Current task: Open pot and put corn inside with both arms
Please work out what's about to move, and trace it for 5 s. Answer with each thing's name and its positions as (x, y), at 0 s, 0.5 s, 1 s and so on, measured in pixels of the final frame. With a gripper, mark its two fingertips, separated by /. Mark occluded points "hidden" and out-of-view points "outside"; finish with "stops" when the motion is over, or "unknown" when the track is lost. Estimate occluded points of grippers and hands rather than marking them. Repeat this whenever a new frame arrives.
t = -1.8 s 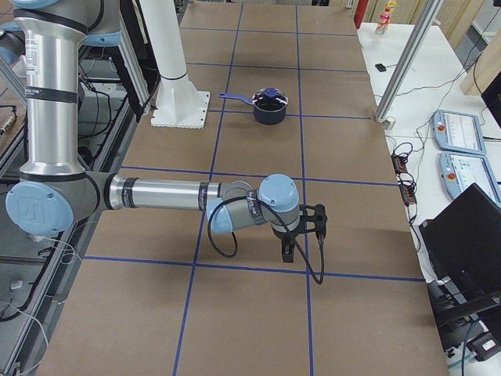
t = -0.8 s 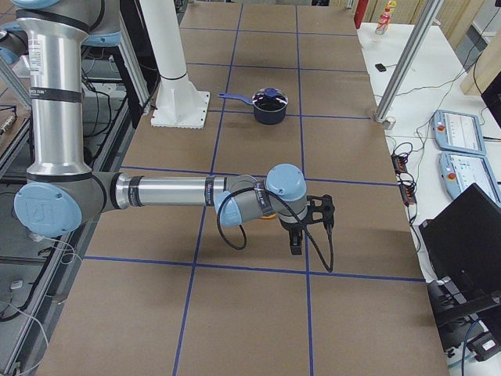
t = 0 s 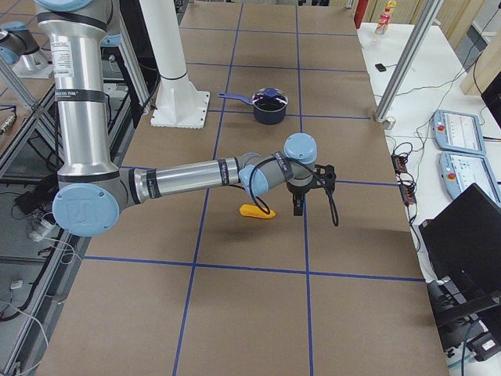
yellow corn cob: (258, 212) (258, 212) (258, 212) (258, 212) (258, 212) (258, 212) (261, 207) (265, 200) (269, 195) (273, 192) (276, 190)
robot's left gripper: (303, 5)/(300, 8) (294, 22)/(293, 26) (280, 39)/(279, 44) (273, 53)/(273, 59) (271, 64)/(271, 72) (274, 70)/(274, 78) (276, 73)/(276, 81) (275, 76)/(275, 86) (272, 83)/(272, 93) (270, 89)/(270, 99) (271, 93)/(270, 100)
robot's right gripper: (298, 187)/(297, 210) (284, 185)/(282, 206) (269, 190)/(268, 211) (263, 196)/(263, 215) (259, 201)/(259, 220) (258, 202)/(258, 220) (258, 203)/(258, 219) (260, 200)/(261, 207) (272, 188)/(272, 196) (276, 186)/(276, 194) (278, 184)/(278, 192)

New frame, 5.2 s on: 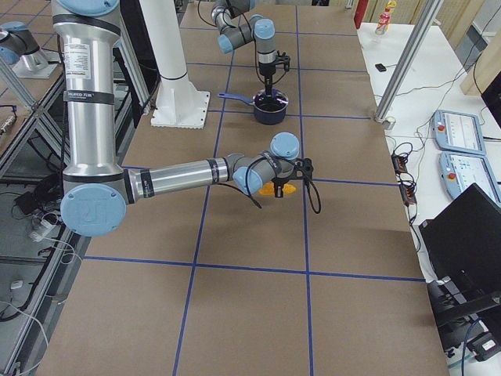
yellow corn cob: (277, 189) (285, 171) (293, 153) (300, 135) (290, 118) (281, 103) (277, 100) (276, 100) stops
glass lid with blue knob: (270, 98) (275, 84) (281, 70) (286, 56) (287, 52) stops
robot's left gripper: (271, 93)/(270, 100) (272, 86)/(271, 93) (279, 64)/(278, 70) (286, 49)/(283, 55) (289, 42)/(286, 47) stops
robot's right gripper: (278, 183)/(278, 191) (281, 179)/(281, 187) (297, 150)/(296, 158) (300, 132)/(299, 139) (294, 111)/(292, 117) (281, 101)/(280, 106) (278, 98)/(276, 104) (277, 97)/(276, 102) stops

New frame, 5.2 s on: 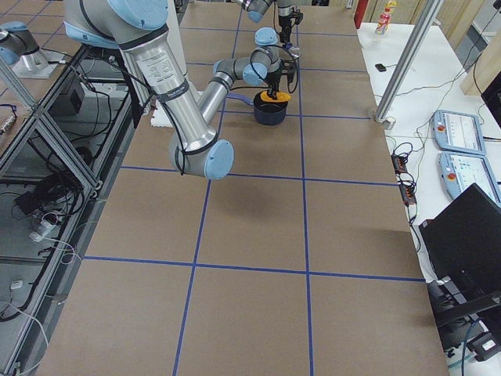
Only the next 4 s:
yellow corn cob: (276, 96) (274, 101) (272, 105) (270, 109) stops
robot's left gripper: (288, 42)/(284, 48) (287, 41)/(282, 47) (286, 41)/(281, 47) (287, 38)/(283, 43) (294, 25)/(289, 29) (303, 0)/(298, 6) outside outside outside
robot's right gripper: (277, 94)/(275, 99) (276, 93)/(274, 98) (272, 92)/(270, 99) (281, 90)/(277, 104) (310, 108)/(311, 124) (339, 138)/(344, 157) (351, 175)/(358, 198) (342, 207)/(347, 232) (318, 215)/(321, 241)

